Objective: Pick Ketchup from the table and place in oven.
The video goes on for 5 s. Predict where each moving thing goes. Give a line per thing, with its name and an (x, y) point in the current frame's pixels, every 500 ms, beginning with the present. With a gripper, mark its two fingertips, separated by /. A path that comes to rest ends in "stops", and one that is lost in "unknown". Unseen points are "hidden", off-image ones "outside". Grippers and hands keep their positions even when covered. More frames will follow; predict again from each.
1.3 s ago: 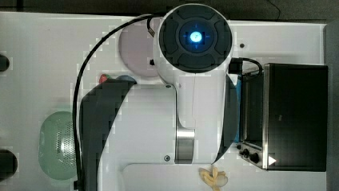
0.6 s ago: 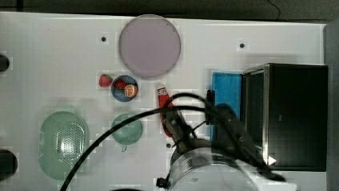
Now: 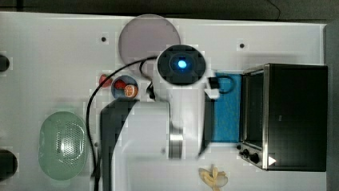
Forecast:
red ketchup bottle: hidden hidden (166, 112) (167, 110) (167, 109) (172, 108) (199, 98) (232, 112) (233, 121) (240, 115) (251, 114)
gripper: (185, 115)/(160, 99) (186, 117)/(163, 115) (184, 106)/(162, 108) (180, 119)/(160, 121) (174, 114)/(159, 116) (181, 112)/(164, 114) (208, 106)/(186, 109) (244, 117)/(224, 117) (235, 127)/(221, 127) (244, 119)/(231, 118) (255, 120)/(237, 119)

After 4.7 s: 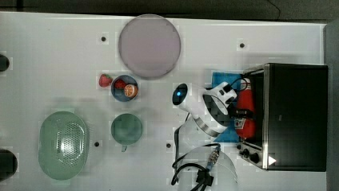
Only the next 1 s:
red ketchup bottle: (245, 111) (255, 116) (258, 117)
gripper: (250, 117)/(236, 116) (254, 118)/(235, 116) (225, 113)/(205, 101)

